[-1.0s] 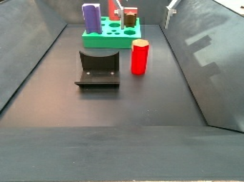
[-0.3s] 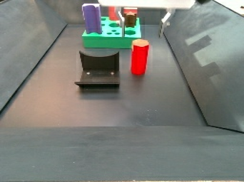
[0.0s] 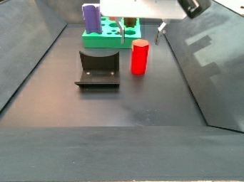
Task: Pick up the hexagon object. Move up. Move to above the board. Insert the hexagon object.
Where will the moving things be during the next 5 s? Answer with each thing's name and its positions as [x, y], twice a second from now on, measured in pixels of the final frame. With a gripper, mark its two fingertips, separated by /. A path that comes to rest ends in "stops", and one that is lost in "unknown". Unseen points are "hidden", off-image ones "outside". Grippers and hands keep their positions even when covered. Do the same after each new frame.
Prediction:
red hexagonal peg: [140, 57] [140, 57] [140, 57] [139, 53] [139, 49] [139, 32] [139, 14] hidden hidden hidden hidden
gripper: [125, 42]/[154, 43] [126, 54]/[151, 54] [133, 55]/[144, 55] [132, 54]/[143, 54] [132, 47]/[143, 47] [132, 32]/[144, 33] [131, 10]/[144, 9] outside outside outside outside

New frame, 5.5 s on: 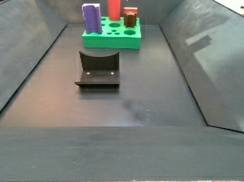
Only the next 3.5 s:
red hexagonal peg: hidden [136, 1] [134, 5] [132, 12] [130, 17] [130, 19] [130, 22] [130, 24]
gripper: outside outside outside [126, 9]/[136, 9] [125, 16]/[134, 15] [125, 18]/[134, 17] [125, 18]/[134, 18] [125, 22]/[134, 22]

